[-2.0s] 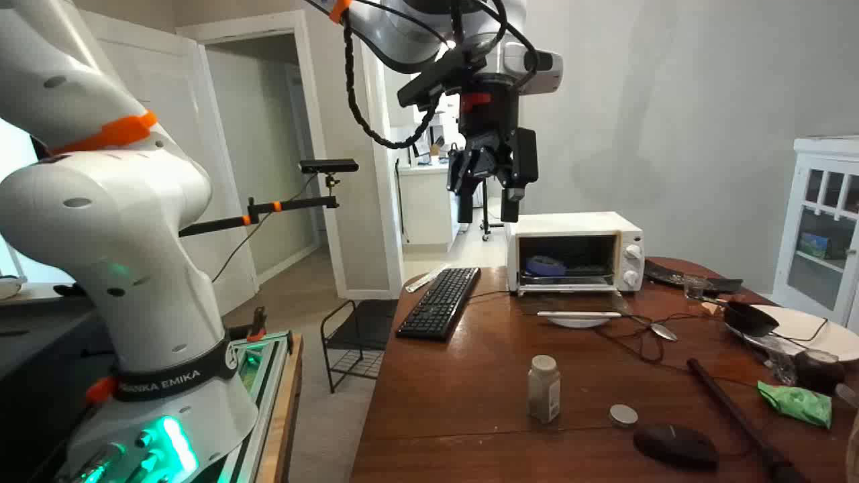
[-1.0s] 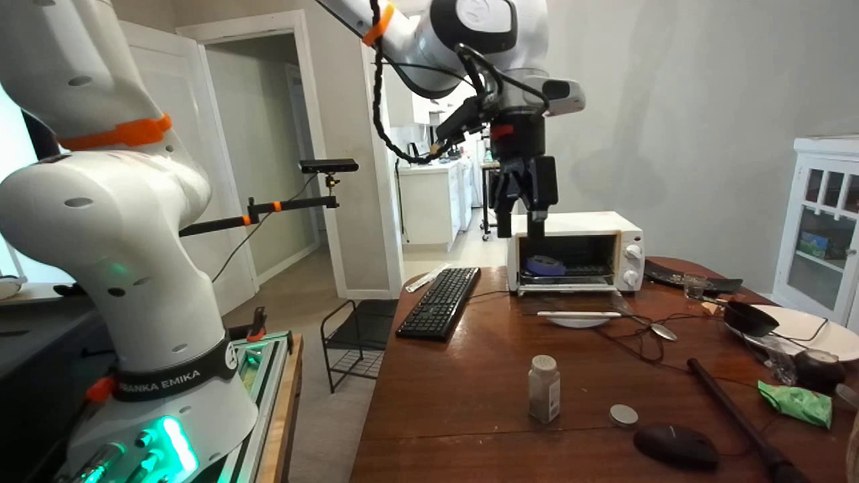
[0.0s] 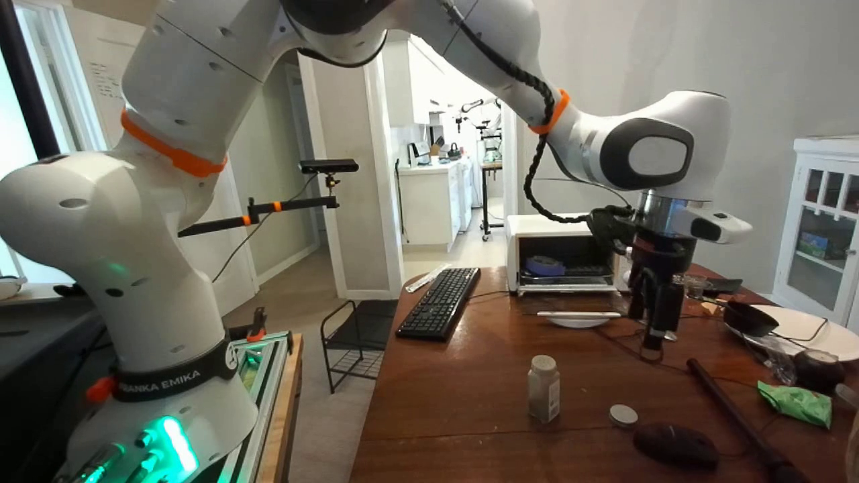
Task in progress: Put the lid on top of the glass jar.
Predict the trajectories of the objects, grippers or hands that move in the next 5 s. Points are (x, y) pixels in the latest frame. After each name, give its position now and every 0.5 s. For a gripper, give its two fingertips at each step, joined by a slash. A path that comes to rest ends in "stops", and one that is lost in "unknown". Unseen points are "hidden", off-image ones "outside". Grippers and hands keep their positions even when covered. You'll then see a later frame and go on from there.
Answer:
round silver lid: (623, 415) (623, 415) (623, 415) (623, 415) (623, 415) (623, 415) (623, 415) (623, 415) (623, 415) (619, 402) (608, 374)
gripper: (650, 348)/(634, 320) (653, 368)/(643, 342) (627, 396)/(624, 369) (620, 402)/(617, 376) (626, 414)/(621, 387) (627, 416)/(620, 391) (629, 425)/(625, 398) (626, 435)/(624, 407) (622, 426)/(621, 410) (620, 424)/(619, 410) (610, 384)/(608, 371)

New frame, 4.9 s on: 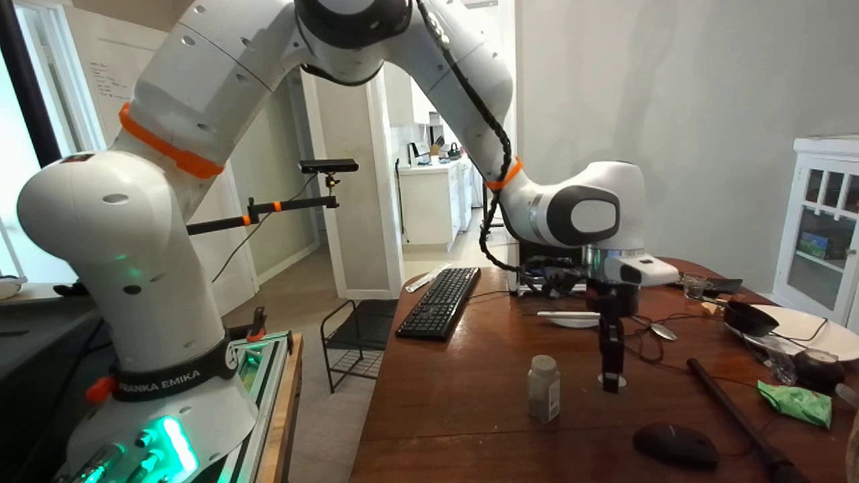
round silver lid: (612, 380) (578, 338) (544, 337) (544, 348) (547, 352) (549, 351) (547, 350) (546, 352) (547, 355) (544, 361) (543, 362)
gripper: (611, 392)/(609, 379) (579, 347)/(579, 335) (537, 345)/(541, 332) (545, 359)/(544, 346) (548, 361)/(546, 348) (549, 362)/(546, 348) (548, 360)/(545, 346) (546, 361)/(544, 347) (547, 364)/(545, 349) (542, 371)/(541, 356) (541, 373)/(539, 358)

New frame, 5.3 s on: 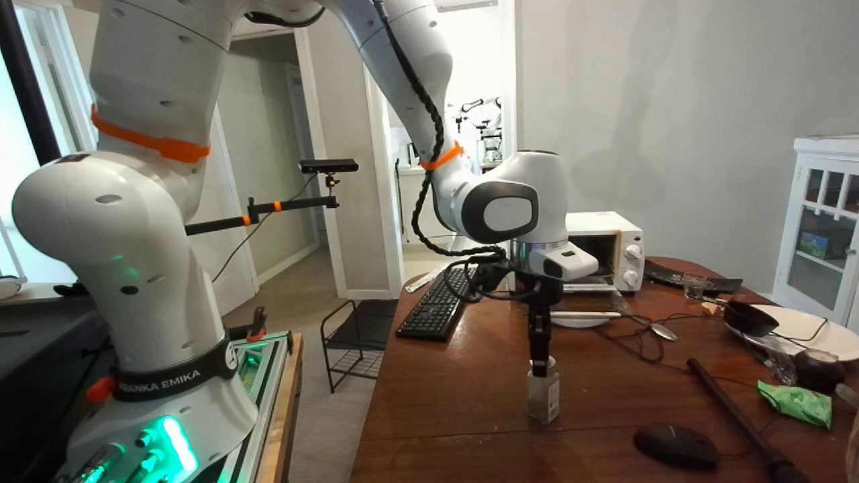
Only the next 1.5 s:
gripper: (540, 375)/(539, 358) (536, 382)/(536, 354) (540, 362)/(531, 349) (557, 327)/(532, 330)

